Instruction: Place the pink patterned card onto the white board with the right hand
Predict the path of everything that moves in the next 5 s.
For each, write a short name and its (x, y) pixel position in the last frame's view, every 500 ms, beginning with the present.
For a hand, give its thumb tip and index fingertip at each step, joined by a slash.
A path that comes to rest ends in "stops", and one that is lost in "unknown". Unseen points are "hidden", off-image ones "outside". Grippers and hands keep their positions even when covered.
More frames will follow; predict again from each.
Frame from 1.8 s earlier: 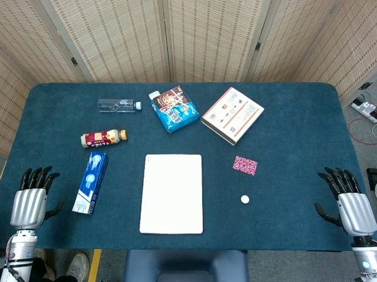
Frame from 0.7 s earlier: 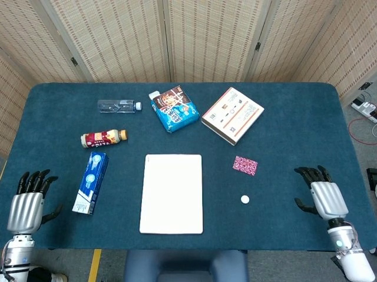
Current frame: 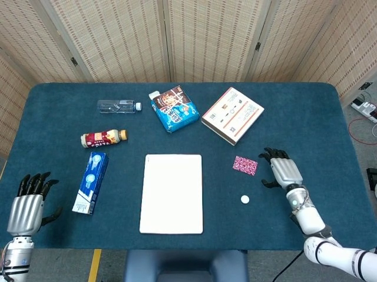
pink patterned card: (245, 166) (245, 166) (245, 166) (244, 168) (243, 169) (243, 169) (243, 169) (229, 170) (196, 173) (183, 178) (180, 179)
left robot hand: (61, 209)/(58, 181) (60, 209)/(57, 182) (59, 209)/(56, 182) (59, 210)/(56, 182) (59, 210)/(57, 183) (59, 210)/(55, 183) (58, 210)/(55, 184) (56, 210)/(52, 184) (54, 211)/(50, 185) (53, 211)/(48, 186) (57, 209)/(53, 183)
right robot hand: (262, 180)/(259, 156) (250, 178)/(246, 155) (244, 178)/(241, 155) (243, 179)/(239, 158) (245, 180)/(240, 159) (245, 179)/(240, 159) (244, 179)/(240, 159) (232, 180)/(227, 160) (201, 182)/(193, 163) (191, 185)/(177, 157) (220, 192)/(209, 169)

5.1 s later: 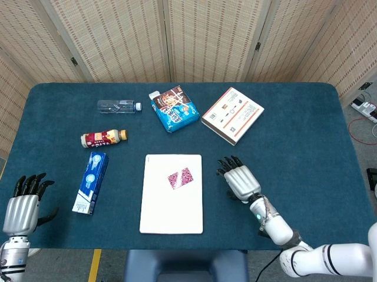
small white round magnet: hidden (245, 199) (245, 199) (245, 199) (245, 199) (240, 195) (216, 184) (190, 177) (183, 178) stops
right robot hand: (228, 193)/(217, 173) (252, 206)/(244, 189) (249, 207)/(242, 191) (247, 206)/(241, 192) (246, 205)/(240, 192) (241, 201)/(235, 189) (218, 189)/(211, 177) (193, 183)/(184, 170) (186, 184)/(176, 169) (206, 177)/(195, 158) (247, 176)/(238, 152)

